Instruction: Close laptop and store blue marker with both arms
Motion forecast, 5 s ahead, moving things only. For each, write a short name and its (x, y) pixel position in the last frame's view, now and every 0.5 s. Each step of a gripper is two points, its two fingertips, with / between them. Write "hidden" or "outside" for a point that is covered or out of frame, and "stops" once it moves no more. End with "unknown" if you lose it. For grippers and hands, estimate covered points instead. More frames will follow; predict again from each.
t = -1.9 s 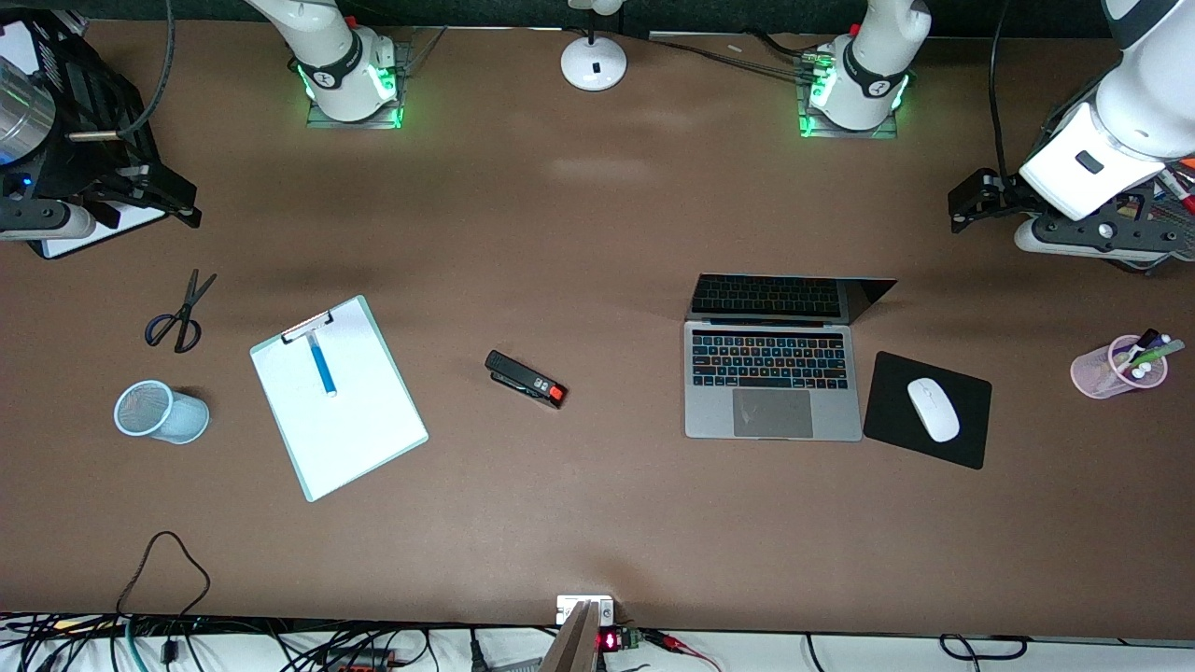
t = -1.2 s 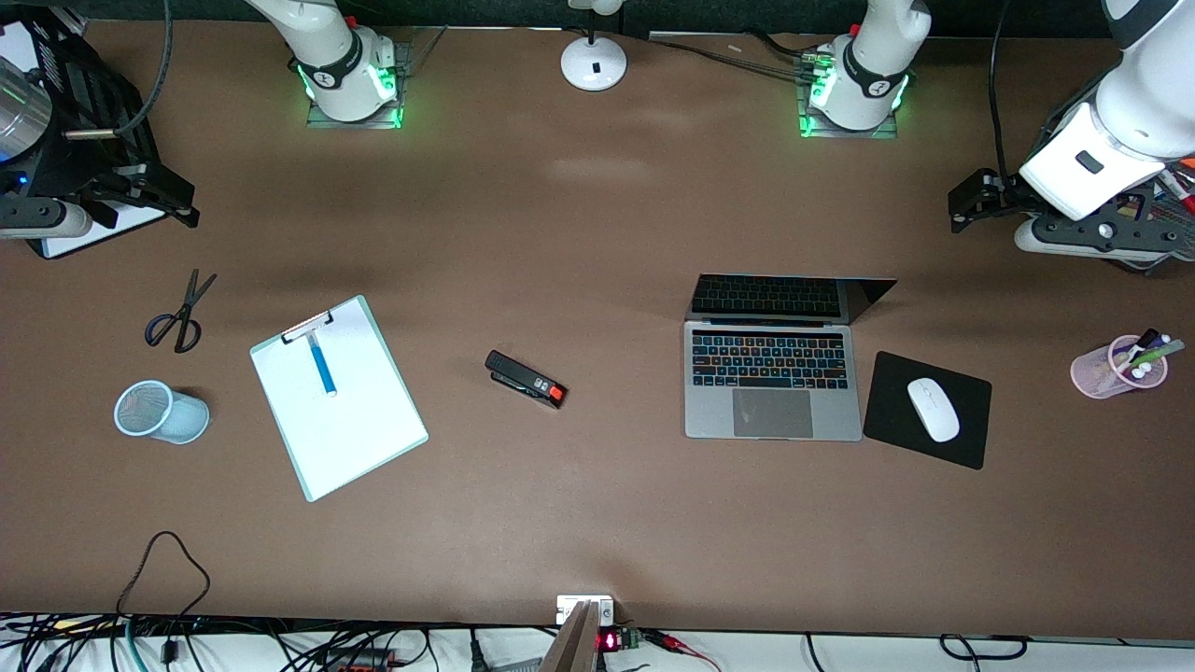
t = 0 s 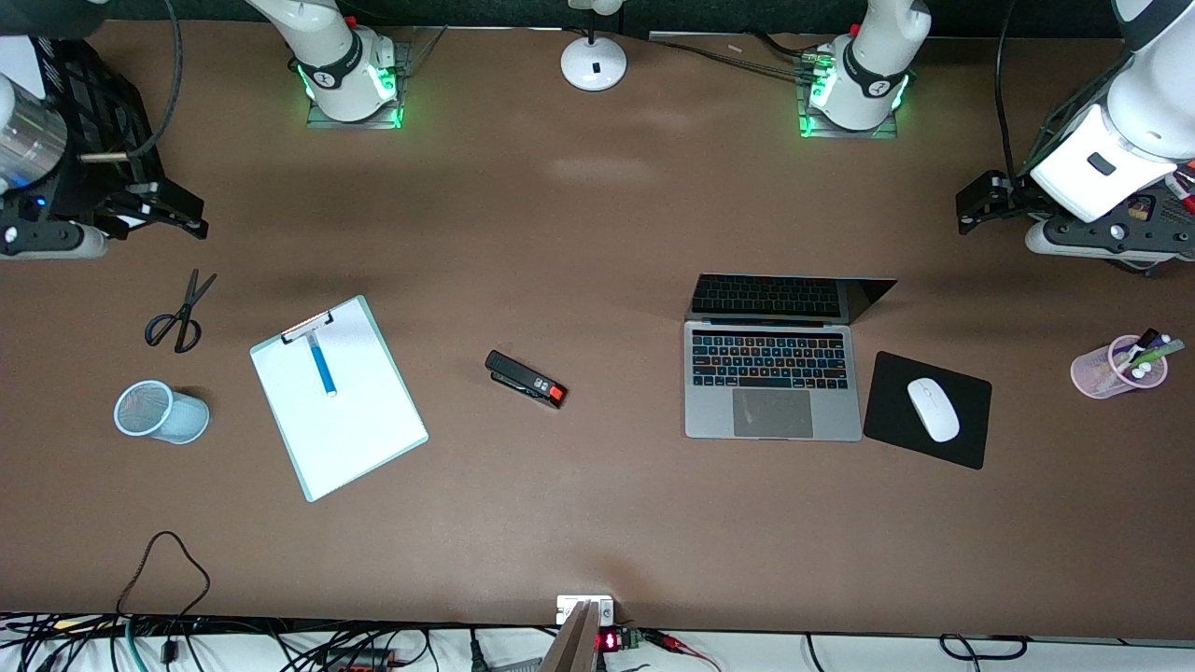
robot's left gripper: (962, 227)/(1038, 233) (975, 232)/(1009, 234) (989, 234)/(990, 234) (965, 217)/(966, 217) (888, 200)/(889, 200) (846, 215)/(847, 215) (822, 213)/(823, 213) (806, 245)/(806, 245) (788, 276)/(788, 276) (786, 298)/(787, 298) (784, 328)/(784, 328)
robot's right gripper: (128, 234)/(201, 233) (151, 265)/(220, 265) (179, 306)/(244, 298) (203, 336)/(265, 325) (227, 354)/(283, 338) (245, 375)/(295, 355) (264, 383)/(311, 364) (278, 384)/(315, 369) (294, 391)/(325, 378) (312, 391)/(338, 379) (315, 393)/(337, 381)

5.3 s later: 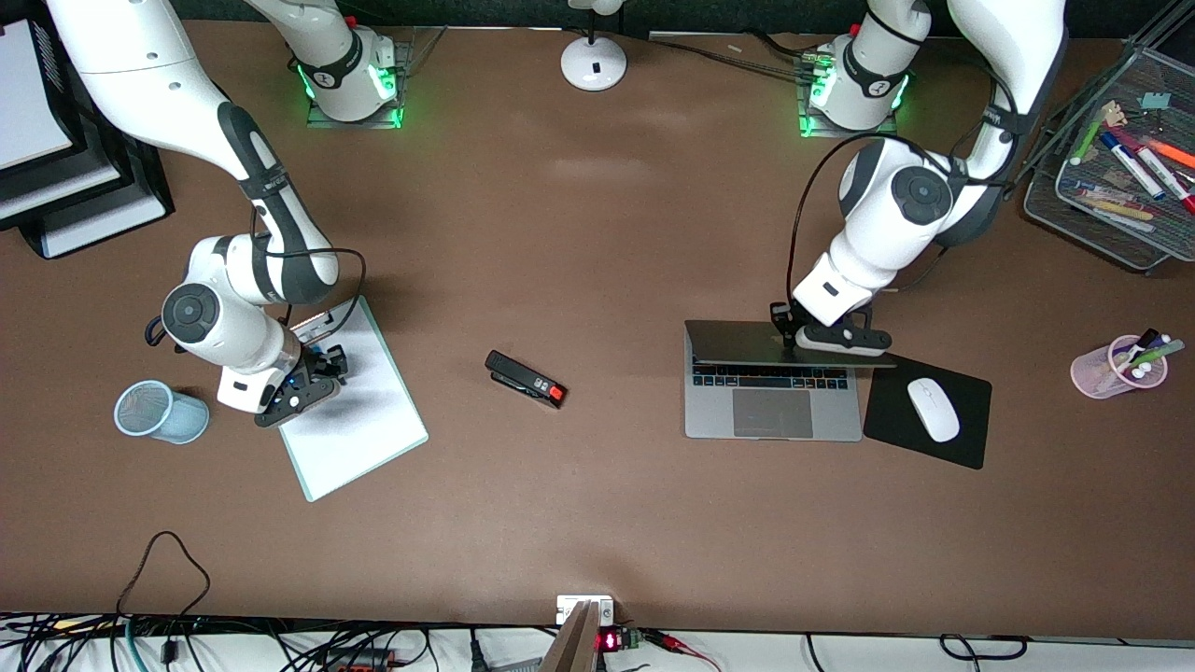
blue marker: (321, 364) (321, 364) (321, 364) (308, 364) (259, 362) (209, 360) (165, 354) (120, 342) (71, 311) (58, 314) (74, 334)
robot's left gripper: (785, 342)/(786, 342) (780, 370)/(781, 370) (779, 394)/(780, 394) (786, 414)/(786, 414) (782, 424)/(782, 424) (781, 425)/(781, 426) (781, 426)/(781, 426) (788, 425)/(789, 425) (805, 403)/(806, 403) (839, 358)/(840, 358) (839, 333)/(877, 338)
robot's right gripper: (317, 392)/(338, 382) (318, 392)/(334, 383) (321, 393)/(335, 386) (320, 398)/(329, 393) (270, 408)/(280, 403) (215, 383)/(226, 376) (180, 378)/(189, 369) (138, 357)/(146, 346) (86, 321)/(93, 307) (81, 325)/(86, 312) (87, 345)/(93, 333)

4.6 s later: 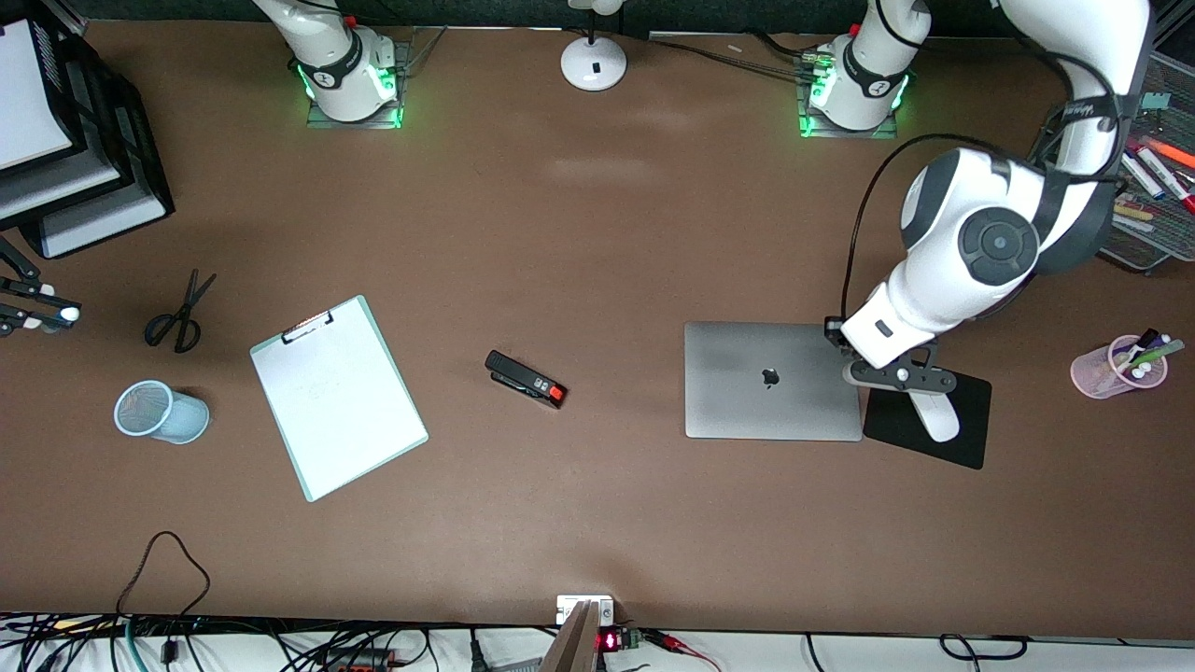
blue marker: (56, 317) (79, 339) (103, 361) (110, 380) (125, 393) (149, 403) (164, 416) stops
robot's left gripper: (843, 350)/(849, 351) (841, 328)/(889, 335) (892, 293)/(962, 304) (928, 269)/(1004, 281) (941, 271)/(1017, 281) (1032, 249)/(1115, 254) (1023, 212)/(1103, 218) (1020, 214)/(1099, 220) (1021, 215)/(1101, 222) (1025, 231)/(1106, 238) (1024, 234)/(1105, 241)
robot's right gripper: (76, 324)/(81, 312) (95, 351)/(101, 339) (107, 364)/(113, 353) (111, 384)/(118, 373) (130, 397)/(137, 387) (139, 403)/(147, 391) (117, 420)/(147, 371) (117, 422)/(144, 366) (91, 416)/(122, 354) (102, 404)/(137, 342) (104, 389)/(145, 330)

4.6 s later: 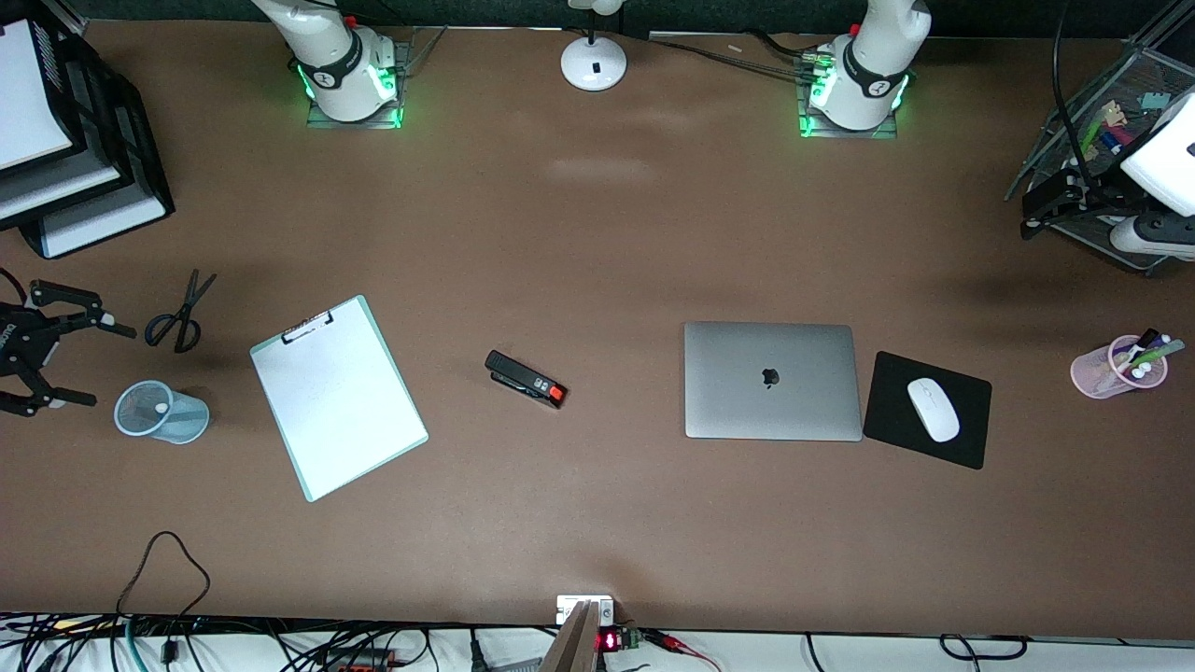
robot's right gripper: (98, 399)/(135, 338) (109, 387)/(151, 329) (122, 371)/(168, 319) (142, 358)/(194, 313) (155, 328)/(209, 297) (104, 276)/(173, 261) (94, 244)/(167, 235) (89, 237)/(164, 230) stops

